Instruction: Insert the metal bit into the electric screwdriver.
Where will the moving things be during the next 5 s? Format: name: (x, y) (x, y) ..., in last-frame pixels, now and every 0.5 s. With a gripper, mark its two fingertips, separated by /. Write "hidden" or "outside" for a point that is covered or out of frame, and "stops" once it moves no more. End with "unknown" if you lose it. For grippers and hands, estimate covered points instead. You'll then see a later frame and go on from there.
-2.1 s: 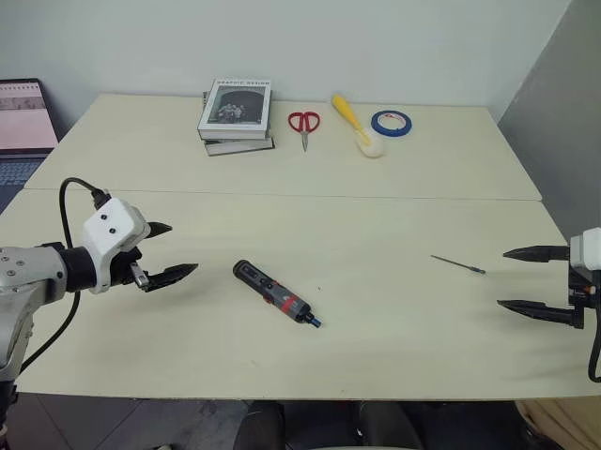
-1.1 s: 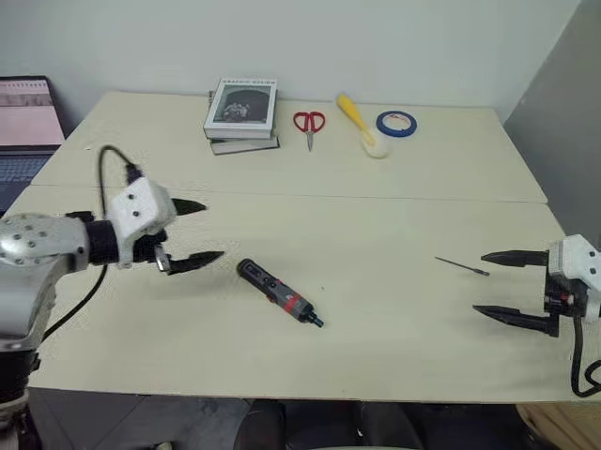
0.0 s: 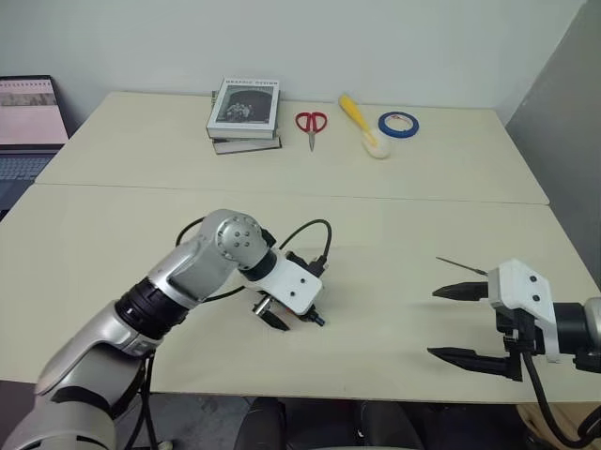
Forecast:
black and red electric screwdriver: (281, 292) (281, 292) (281, 292) (284, 292) (290, 287) (306, 261) (315, 217) (307, 212) (294, 220) (288, 223) (290, 225)
left gripper: (316, 291)/(289, 330) (319, 296)/(300, 329) (315, 294)/(299, 325) (314, 297)/(301, 321) (317, 294)/(309, 312) (333, 255)/(332, 274) (332, 187)/(345, 205) (310, 179)/(328, 190) (290, 190)/(310, 198) (280, 195)/(302, 202) (282, 197)/(304, 205)
right gripper: (432, 293)/(427, 350) (422, 291)/(422, 352) (439, 283)/(438, 350) (438, 283)/(439, 351) (438, 281)/(438, 349) (438, 270)/(437, 337) (428, 245)/(421, 306) (412, 226)/(400, 282) (408, 227)/(397, 283) (407, 227)/(397, 282) (415, 220)/(404, 274)

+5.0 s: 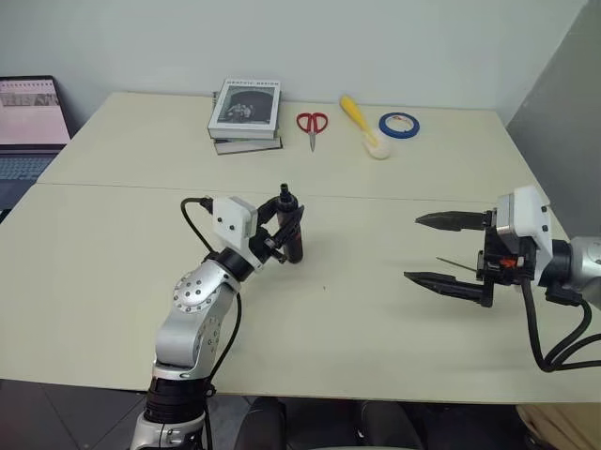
black and red electric screwdriver: (290, 225) (320, 233) (339, 236) (344, 237) (344, 237) (346, 235) (350, 226) (354, 220) (356, 226) stops
long metal bit: (464, 266) (466, 268) (467, 268) (466, 267) (465, 266) (462, 257) (447, 218) (423, 135) (412, 122) (393, 129) (382, 142)
left gripper: (282, 197)/(304, 205) (315, 202)/(337, 215) (337, 206)/(358, 221) (342, 208)/(364, 223) (343, 209)/(364, 224) (344, 207)/(365, 222) (349, 197)/(371, 212) (354, 190)/(375, 203) (358, 196)/(377, 209) stops
right gripper: (415, 220)/(404, 274) (455, 226)/(443, 268) (473, 244)/(461, 278) (476, 253)/(468, 279) (476, 259)/(469, 272) (470, 256)/(466, 261) (451, 220)/(448, 224) (420, 146)/(417, 150) (406, 135)/(403, 140) (388, 142)/(385, 147) (376, 154)/(374, 158)

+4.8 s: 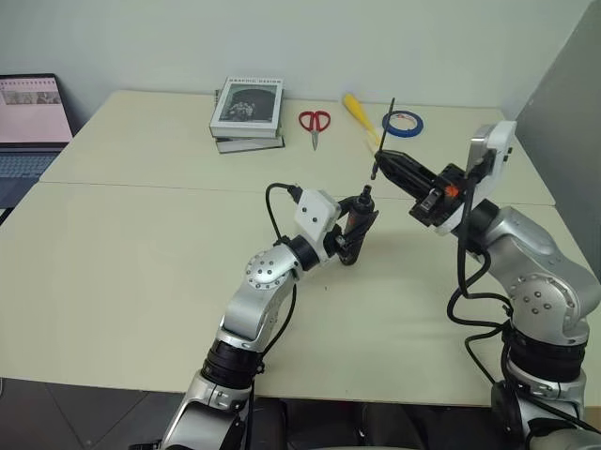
long metal bit: (383, 140) (380, 145) (376, 152) (376, 151) (378, 154) (377, 158) stops
right gripper: (377, 152)/(375, 157) (375, 157)/(372, 161) (371, 162)/(369, 166) (371, 159)/(368, 164) (373, 163)/(370, 167) (372, 166)/(369, 171) stops

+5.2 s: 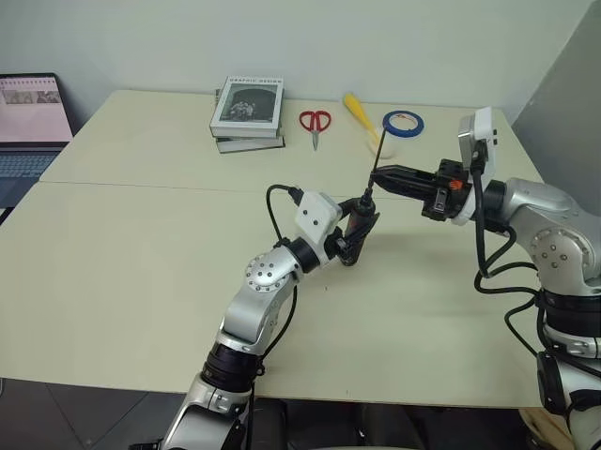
black and red electric screwdriver: (359, 227) (359, 227) (360, 227) (361, 227) (361, 227) (361, 227) (362, 227) (362, 221) (353, 198) (312, 212) (316, 231)
long metal bit: (377, 161) (376, 161) (377, 158) (379, 157) (382, 155) (382, 159) (381, 163) (386, 156) (397, 143) (379, 211) (384, 252)
left gripper: (361, 198)/(380, 213) (361, 198)/(379, 213) (362, 198)/(380, 213) (362, 197)/(382, 212) (363, 197)/(383, 212) (364, 197)/(384, 212) (364, 198)/(384, 213) (366, 191)/(385, 207) (365, 173)/(378, 191) (336, 205)/(335, 224) (344, 232)/(342, 250)
right gripper: (373, 170)/(370, 175) (370, 178)/(365, 188) (372, 173)/(360, 199) (372, 156)/(362, 172) (372, 159)/(368, 165) (371, 164)/(367, 173) (368, 169)/(364, 182) (382, 163)/(372, 195) (416, 181)/(402, 222) (442, 218)/(423, 265) (433, 227)/(415, 276)

